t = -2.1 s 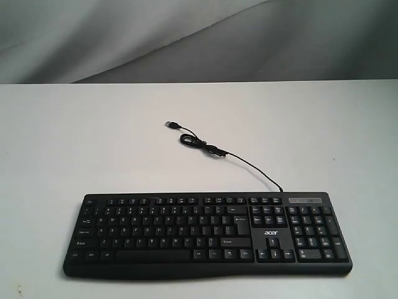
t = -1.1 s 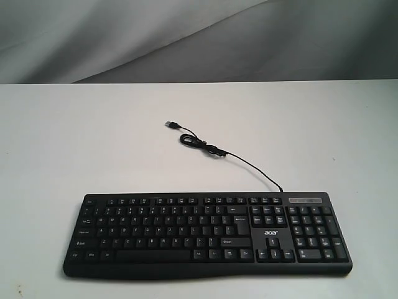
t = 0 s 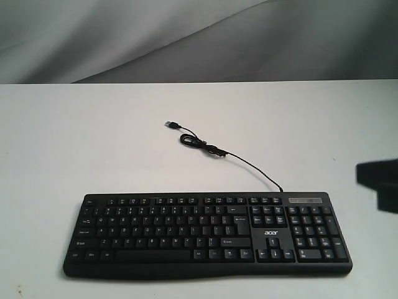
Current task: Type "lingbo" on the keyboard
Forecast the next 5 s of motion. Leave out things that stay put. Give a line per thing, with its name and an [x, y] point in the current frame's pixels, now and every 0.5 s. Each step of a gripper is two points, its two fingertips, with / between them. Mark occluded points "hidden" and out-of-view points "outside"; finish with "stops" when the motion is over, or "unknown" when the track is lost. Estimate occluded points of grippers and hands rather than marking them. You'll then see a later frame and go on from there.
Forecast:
robot's right gripper: [364, 172]/[364, 172] [313, 188]/[313, 188] [279, 182]/[279, 182] [181, 196]/[181, 196] [183, 219]/[183, 219] [185, 227]/[185, 227] [189, 226]/[189, 226] [189, 229]/[189, 229] [182, 212]/[182, 212] [172, 214]/[172, 214] [174, 212]/[174, 212]

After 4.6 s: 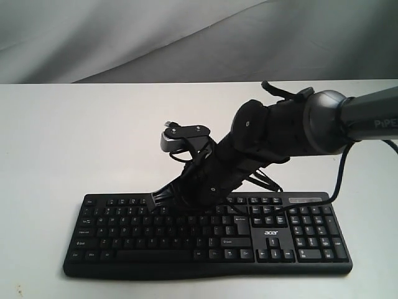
robot's right gripper: [173, 213]/[173, 213] [174, 213]/[174, 213] [175, 217]/[175, 217] [168, 207]/[168, 207] [155, 233]/[155, 233] [155, 242]/[155, 242] [154, 235]/[154, 235] [155, 233]/[155, 233] stops

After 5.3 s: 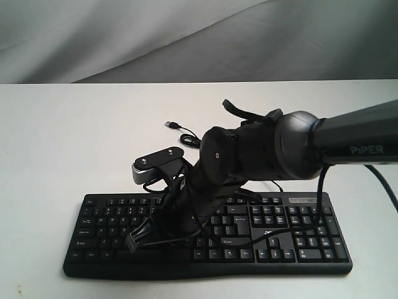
robot's right gripper: [159, 241]/[159, 241] [160, 243]/[160, 243] [150, 217]/[150, 217] [142, 223]/[142, 223] [144, 229]/[144, 229] [145, 233]/[145, 233] [143, 221]/[143, 221] [145, 238]/[145, 238] [143, 238]/[143, 238] [145, 234]/[145, 234] [147, 238]/[147, 238]

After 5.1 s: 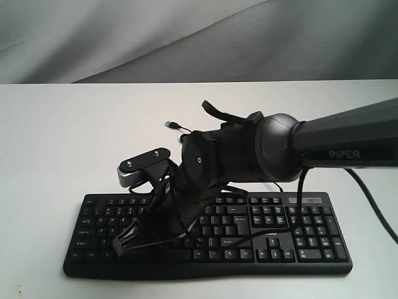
robot's right gripper: [148, 241]/[148, 241] [146, 229]/[146, 229] [177, 203]/[177, 203] [183, 204]/[183, 204] [184, 211]/[184, 211] [185, 213]/[185, 213] [185, 214]/[185, 214] [188, 218]/[188, 218] [184, 202]/[184, 202] [179, 177]/[179, 177] [193, 148]/[193, 148]

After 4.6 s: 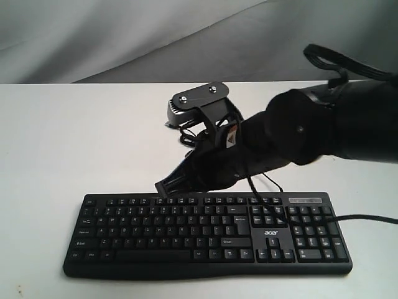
robot's right gripper: [185, 177]/[185, 177] [194, 129]/[194, 129] [246, 40]/[246, 40] outside outside outside outside outside outside stops

